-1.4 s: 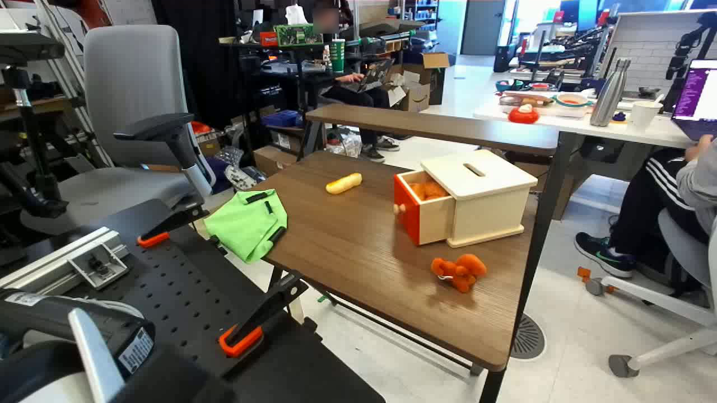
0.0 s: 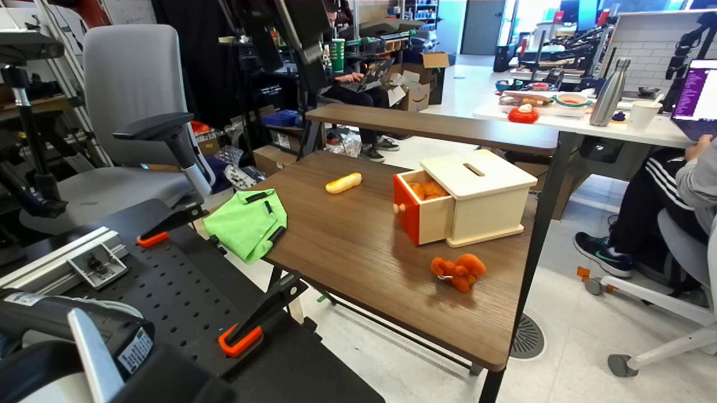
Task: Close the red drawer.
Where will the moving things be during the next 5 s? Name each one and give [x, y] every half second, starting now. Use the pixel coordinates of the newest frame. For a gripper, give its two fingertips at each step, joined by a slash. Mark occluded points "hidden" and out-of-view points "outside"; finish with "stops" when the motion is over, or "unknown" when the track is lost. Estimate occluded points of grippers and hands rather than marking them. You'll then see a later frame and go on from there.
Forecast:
red-fronted wooden drawer: [435, 204] [435, 204] [435, 204] [435, 204] [435, 204] [435, 204] [438, 203] [445, 202] [452, 201] [459, 200] [467, 199]
gripper: [317, 88]/[278, 72] [338, 160]/[312, 134] [372, 176]/[351, 147] [393, 237]/[375, 204] [391, 246]/[374, 213] [393, 232]/[375, 201] [397, 219]/[385, 199] [400, 218]/[396, 209] [411, 212]/[406, 203] [418, 210]/[413, 201] [428, 209]/[422, 200]

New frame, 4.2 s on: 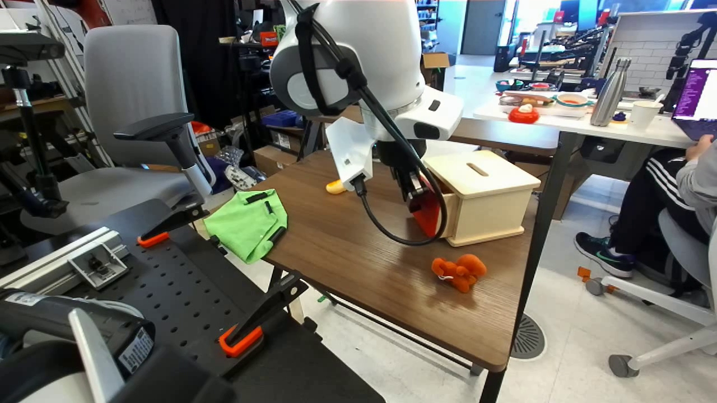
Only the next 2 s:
red-fronted wooden drawer: [455, 200] [462, 199] [469, 198] stops
gripper: [414, 210]/[409, 201] [422, 209]/[417, 200] [431, 208]/[426, 199] [438, 208]/[432, 197] [454, 224]/[436, 195]

